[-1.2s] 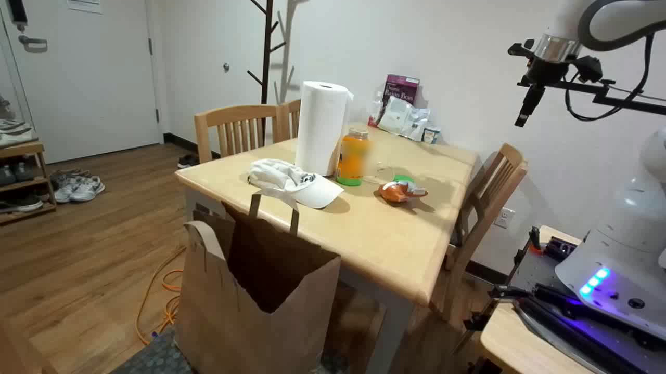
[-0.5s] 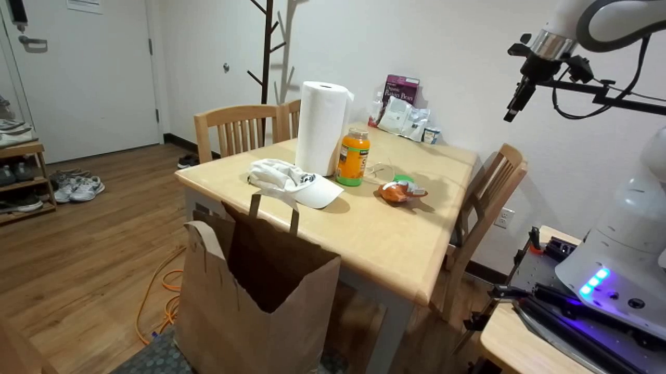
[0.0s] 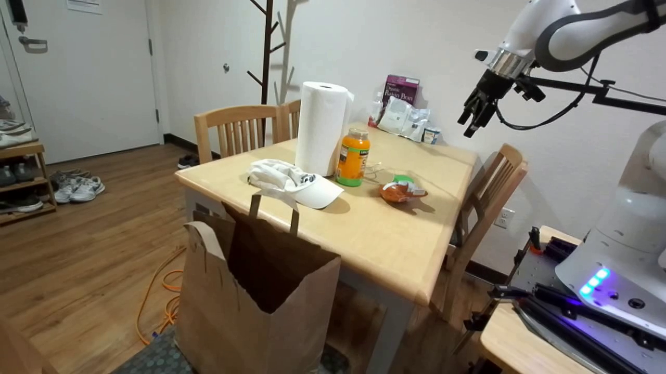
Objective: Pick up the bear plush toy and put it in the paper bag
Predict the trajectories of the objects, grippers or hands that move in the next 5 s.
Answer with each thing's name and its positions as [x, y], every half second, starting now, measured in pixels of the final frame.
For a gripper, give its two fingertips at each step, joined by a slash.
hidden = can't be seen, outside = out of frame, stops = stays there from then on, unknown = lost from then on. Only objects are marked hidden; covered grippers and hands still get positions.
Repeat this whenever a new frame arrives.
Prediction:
brown bear plush toy: [400, 192] [400, 192] [400, 192] [400, 192] [398, 193] [394, 193] [388, 190] [383, 188] [379, 170] [374, 154] [359, 163]
gripper: [461, 124]/[466, 136] [446, 137]/[457, 149] [432, 154]/[452, 166] [409, 167]/[430, 178] [399, 174]/[414, 185] [391, 185]/[404, 195] [386, 179]/[394, 186] [388, 182]/[391, 184] [385, 172]/[385, 172] [386, 140]/[386, 140] [381, 135]/[382, 135]

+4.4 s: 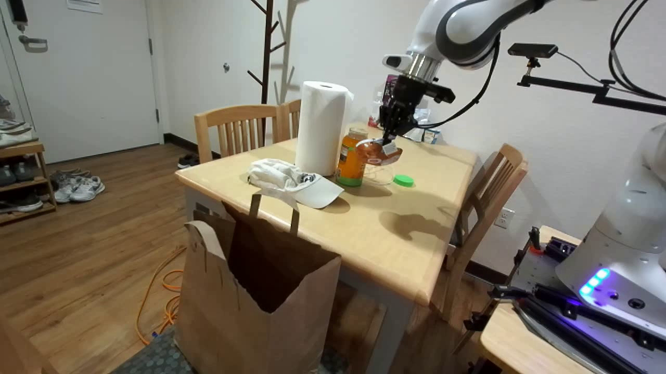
brown bear plush toy: [377, 153] [362, 161] [347, 170] [330, 180] [308, 181] [286, 213] [277, 246] [287, 256] [292, 262] hidden hidden
gripper: [384, 147]/[384, 147] [386, 133]/[387, 133] [357, 158]/[358, 159] [345, 175]/[346, 175] [317, 162]/[318, 163] [294, 196]/[296, 197] [273, 229]/[275, 229] [282, 251]/[283, 251] [294, 241]/[304, 239] [272, 220]/[302, 221] [214, 143]/[260, 166]

